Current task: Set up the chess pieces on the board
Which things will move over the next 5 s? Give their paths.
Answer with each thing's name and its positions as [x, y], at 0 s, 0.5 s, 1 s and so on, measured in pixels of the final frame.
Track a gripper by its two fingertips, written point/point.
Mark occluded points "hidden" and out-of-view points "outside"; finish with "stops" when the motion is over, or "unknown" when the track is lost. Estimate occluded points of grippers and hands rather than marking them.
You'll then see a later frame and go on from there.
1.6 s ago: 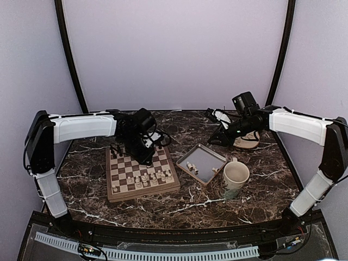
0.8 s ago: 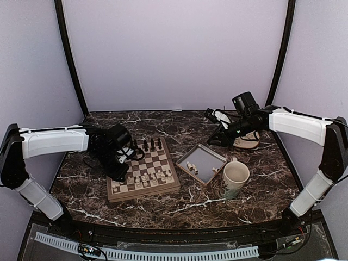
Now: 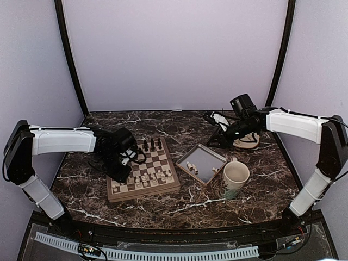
white chess bishop: [195, 170] [195, 170] [195, 170] [195, 169] [195, 168] [195, 166] [195, 166] [195, 165] [195, 157] [194, 150] [192, 150]
robot's left gripper: [122, 180]/[124, 181] [121, 179]/[125, 181] [117, 170]/[125, 174] [122, 162]/[131, 165] [125, 161]/[134, 164] [127, 163]/[135, 165] [128, 164]/[136, 167] [127, 166]/[136, 169] [140, 159]/[148, 161] [172, 148]/[178, 146] [190, 147]/[194, 145]
robot's right gripper: [207, 145]/[210, 141] [207, 146]/[210, 141] [199, 155]/[202, 150] [193, 174]/[196, 166] [195, 174]/[198, 167] [200, 167]/[204, 162] [199, 167]/[202, 162] [199, 166]/[200, 164] [203, 163]/[204, 161] [197, 153]/[198, 151] [195, 154]/[196, 152]

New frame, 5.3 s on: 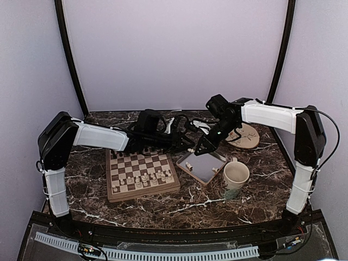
white chess bishop: [192, 151] [192, 151] [183, 150] [167, 148] [140, 163] [127, 179] [128, 185] stops
robot's left gripper: [190, 148]/[194, 145] [191, 150]/[194, 148] [191, 150]/[193, 149] [173, 145]/[175, 146] [137, 159]/[140, 160] [125, 180]/[127, 181] [129, 182]/[131, 184] [130, 182]/[132, 183] [130, 181]/[133, 183] [126, 179]/[131, 182] [126, 160]/[134, 163]
robot's right gripper: [196, 154]/[197, 152] [196, 154]/[197, 152] [196, 155]/[197, 153] [204, 156]/[206, 151] [206, 161]/[207, 156] [206, 162]/[207, 157] [205, 163]/[207, 158] [205, 164]/[207, 159] [205, 165]/[207, 160] [205, 163]/[207, 159] [195, 163]/[198, 158]

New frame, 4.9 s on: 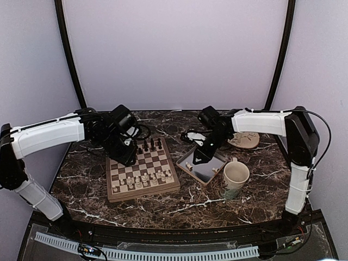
white chess knight: [189, 166] [189, 166] [189, 165] [189, 165] [192, 161] [194, 149] [193, 151] [193, 153] [192, 154] [169, 152] [126, 168]
robot's left gripper: [127, 159]/[135, 163] [128, 154]/[136, 158] [130, 154]/[138, 157] [130, 157]/[138, 160] [142, 152]/[151, 155] [173, 146]/[180, 146] [187, 150]/[193, 147] [192, 152]/[195, 150] [193, 153]/[195, 151] [167, 144]/[170, 144] [124, 163]/[127, 164]
robot's right gripper: [194, 163]/[198, 158] [189, 167]/[193, 161] [192, 168]/[196, 162] [192, 168]/[194, 164] [194, 163]/[196, 161] [198, 154]/[199, 153] [197, 156]/[198, 154] [197, 156]/[198, 155] [198, 157]/[199, 155] [199, 160]/[203, 150] [200, 160]/[205, 149]

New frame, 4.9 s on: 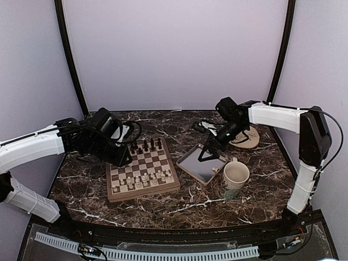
white chess knight: [127, 165] [118, 184] [120, 185] [122, 187] stops
robot's left gripper: [127, 159]/[131, 160] [116, 179]/[120, 180] [119, 183]/[123, 184] [120, 185]/[124, 186] [121, 184]/[125, 185] [120, 183]/[125, 185] [119, 182]/[126, 184] [122, 152]/[134, 156] [142, 127]/[154, 130] [144, 136]/[155, 139] [146, 137]/[156, 139]
robot's right gripper: [200, 160]/[204, 149] [200, 160]/[205, 149] [200, 160]/[206, 149] [200, 160]/[206, 149] [200, 161]/[206, 150] [200, 161]/[205, 151] [200, 161]/[205, 151] [212, 137]/[221, 120] [213, 148]/[216, 141] [211, 167]/[214, 160] [214, 171]/[216, 166]

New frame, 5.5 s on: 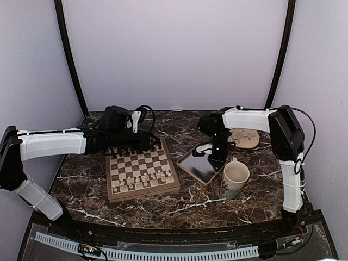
white chess pawn: [215, 170] [216, 169] [212, 167] [196, 161] [170, 148] [156, 156] [154, 161] [153, 160] [153, 161] [154, 164] [156, 164]
robot's left gripper: [148, 139]/[158, 141] [148, 140]/[159, 142] [149, 142]/[159, 143] [146, 140]/[156, 141] [138, 133]/[150, 134] [133, 131]/[145, 131] [130, 131]/[142, 131] [130, 132]/[142, 132] [129, 134]/[141, 134] [129, 136]/[141, 136] [129, 137]/[141, 138]
robot's right gripper: [217, 171]/[218, 167] [219, 170]/[220, 166] [218, 169]/[219, 167] [194, 151]/[195, 149] [169, 146]/[170, 145] [158, 157]/[158, 155] [155, 161]/[157, 157] [155, 161]/[157, 156] [154, 162]/[157, 157] stops

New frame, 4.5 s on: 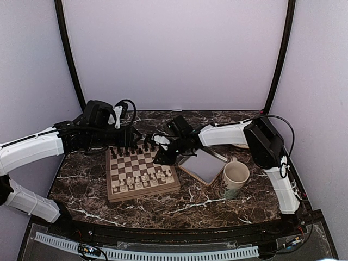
white chess pawn: [154, 164] [156, 164] [162, 151] [167, 144] [167, 144] [167, 144] [167, 144] [168, 146] [163, 143] [136, 157] [120, 173]
robot's left gripper: [129, 136]/[141, 136] [129, 137]/[141, 138] [139, 140]/[150, 139] [161, 144]/[166, 139] [164, 144]/[167, 138] [163, 146]/[166, 140] [166, 145]/[167, 141] [167, 144]/[167, 142] [161, 141]/[163, 140] [130, 154]/[133, 154] [110, 174]/[113, 175]
robot's right gripper: [155, 163]/[157, 158] [156, 162]/[157, 159] [163, 153]/[164, 151] [169, 146]/[170, 145] [170, 145]/[171, 143] [169, 145]/[170, 144] [169, 145]/[170, 143] [169, 145]/[170, 143] [186, 130]/[188, 125] [195, 141]/[198, 135] [195, 141]/[198, 135]

